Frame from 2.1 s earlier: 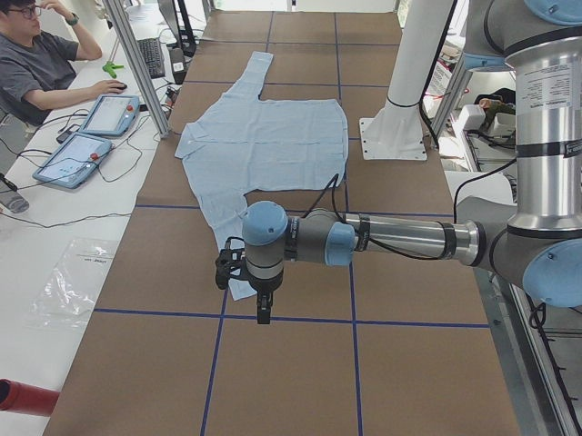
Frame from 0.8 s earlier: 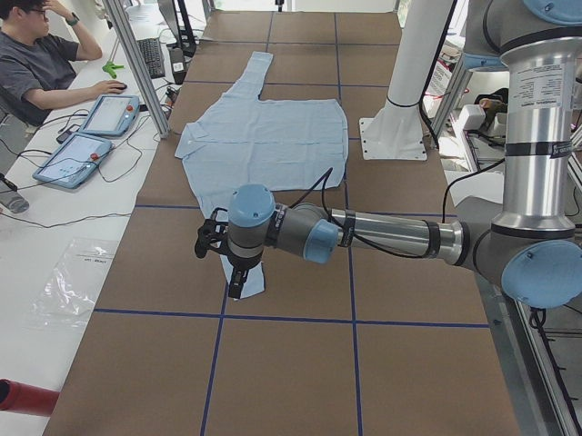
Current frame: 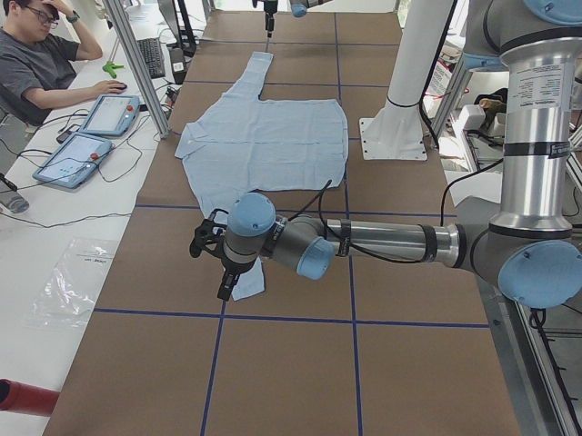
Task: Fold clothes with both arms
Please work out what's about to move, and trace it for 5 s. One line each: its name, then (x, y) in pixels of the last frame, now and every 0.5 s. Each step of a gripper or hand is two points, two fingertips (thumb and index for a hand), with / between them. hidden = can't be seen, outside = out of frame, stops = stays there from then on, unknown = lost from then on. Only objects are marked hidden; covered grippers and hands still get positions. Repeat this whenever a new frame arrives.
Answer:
hand on the left: (48, 6)/(42, 2) (51, 7)/(45, 2) (53, 7)/(47, 3) (54, 8)/(49, 3) (55, 8)/(51, 3) (57, 10)/(53, 4) (60, 12)/(55, 5) (56, 9)/(50, 4) (51, 6)/(44, 2) stops
robot's right gripper: (270, 37)/(268, 30) (269, 47)/(267, 39) (270, 54)/(268, 46) (270, 56)/(269, 51) (270, 57)/(269, 52) (270, 56)/(269, 54) (267, 54)/(267, 53) (259, 47)/(259, 47) (249, 59)/(249, 59) (247, 92)/(247, 91) (249, 119)/(249, 119)

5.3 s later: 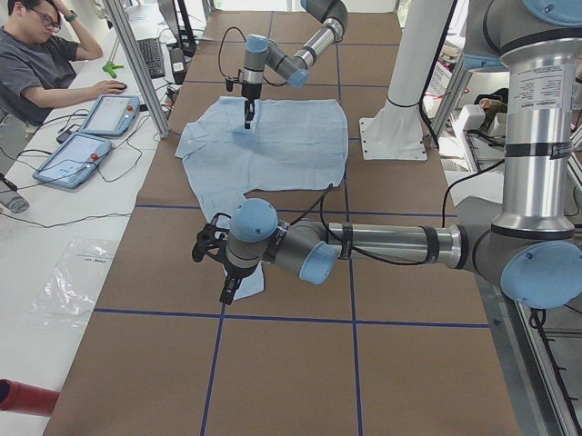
hand on the left: (51, 3)/(44, 0) (53, 3)/(46, 0) (55, 3)/(48, 0) (56, 3)/(50, 0) (54, 6)/(49, 1) (51, 9)/(47, 3) (45, 15)/(41, 6) (37, 24)/(27, 13) (31, 31)/(17, 17) stops
robot's left gripper: (228, 296)/(241, 266) (228, 297)/(241, 266) (227, 296)/(240, 266) (225, 295)/(238, 265) (224, 293)/(237, 263) (228, 284)/(235, 255) (243, 278)/(241, 253) (255, 289)/(250, 265) (255, 295)/(251, 273) stops
robot's right gripper: (248, 128)/(248, 128) (245, 137)/(245, 137) (245, 143)/(245, 143) (248, 149)/(247, 147) (251, 153)/(249, 144) (256, 133)/(256, 121) (259, 101)/(260, 88) (267, 82)/(266, 70) stops

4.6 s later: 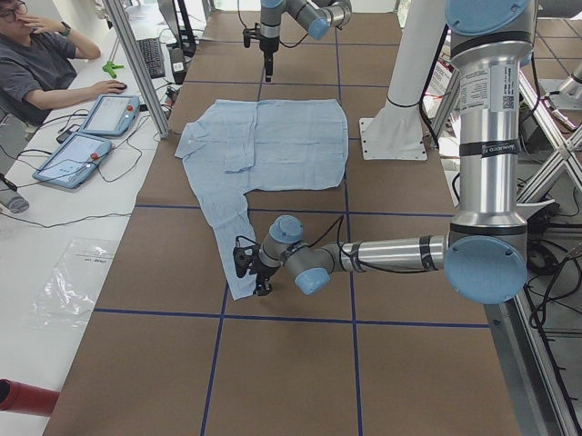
light blue shirt: (257, 162) (257, 162) (257, 162) (257, 162) (257, 162) (257, 162) (257, 162) (258, 160) (259, 157) (260, 154) (263, 147)
robot's left gripper: (256, 292)/(252, 274) (256, 292)/(252, 276) (256, 292)/(253, 278) (256, 294)/(253, 279) (257, 294)/(254, 280) (258, 294)/(255, 280) (257, 291)/(256, 282) (255, 270)/(255, 270) (242, 216)/(242, 215) (230, 158)/(230, 158) (222, 113)/(222, 113)
robot's right gripper: (269, 82)/(267, 70) (269, 82)/(267, 70) (269, 82)/(268, 70) (269, 84)/(268, 72) (270, 85)/(268, 73) (270, 84)/(268, 73) (270, 84)/(268, 73) (270, 83)/(268, 72) (273, 76)/(271, 65) (279, 68)/(276, 57) (284, 66)/(281, 54)

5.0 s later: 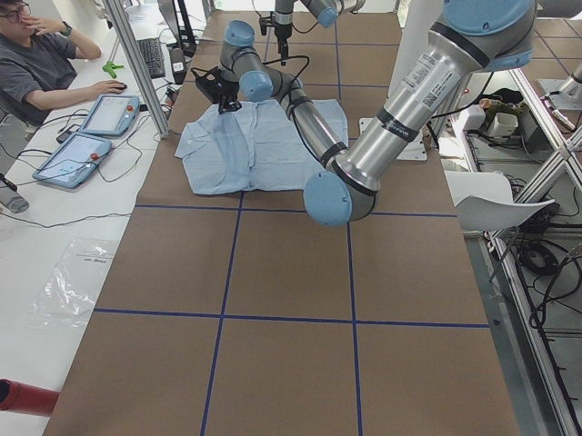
robot's left gripper: (222, 113)/(222, 113) (226, 104)/(226, 104) (228, 96)/(228, 96) (234, 97)/(234, 97) (244, 109)/(244, 109) (258, 109)/(255, 106) (268, 113)/(258, 98) (274, 128)/(265, 111) (285, 147)/(280, 128) (290, 152)/(285, 132) (291, 152)/(286, 133)
robot's right gripper: (284, 66)/(281, 54) (284, 66)/(281, 55) (284, 66)/(281, 55) (284, 66)/(281, 55) (284, 66)/(281, 55) (284, 67)/(281, 55) (284, 67)/(281, 56) (294, 80)/(293, 70) (315, 103)/(313, 91) (321, 105)/(319, 94) (324, 103)/(322, 93)

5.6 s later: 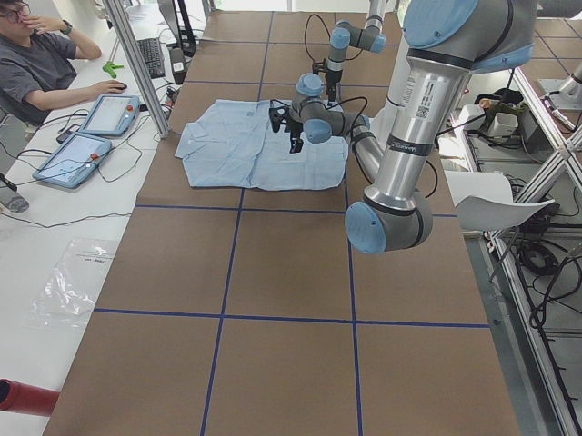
robot's left gripper: (291, 152)/(287, 133) (291, 151)/(286, 132) (291, 151)/(286, 131) (291, 150)/(286, 131) (291, 150)/(286, 130) (291, 151)/(286, 132) (293, 154)/(288, 135) (316, 174)/(310, 156) (337, 183)/(331, 168) (341, 187)/(336, 175) (340, 190)/(335, 180)

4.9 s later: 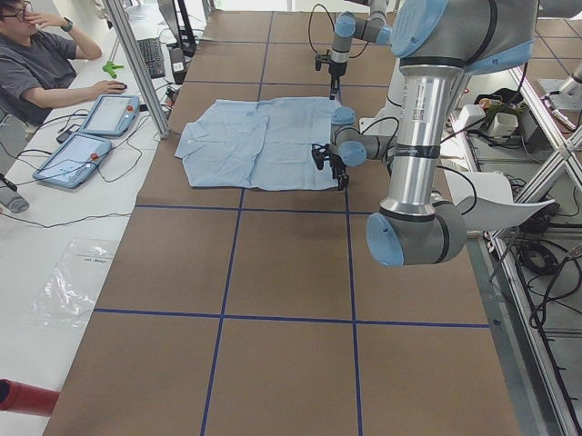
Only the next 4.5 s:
robot's left gripper: (340, 190)/(335, 179) (338, 190)/(334, 181) (334, 190)/(330, 182) (334, 192)/(330, 184) (334, 191)/(331, 184) (333, 188)/(331, 186) (331, 185)/(331, 184) (323, 179)/(323, 179) (318, 179)/(318, 179) (318, 178)/(318, 178)
robot's right gripper: (332, 100)/(332, 100) (332, 100)/(332, 100) (332, 99)/(332, 99) (331, 100)/(331, 100) (331, 99)/(331, 99) (330, 99)/(330, 99) (329, 98)/(329, 98) (324, 94)/(324, 94) (319, 89)/(319, 89) (318, 87)/(318, 87)

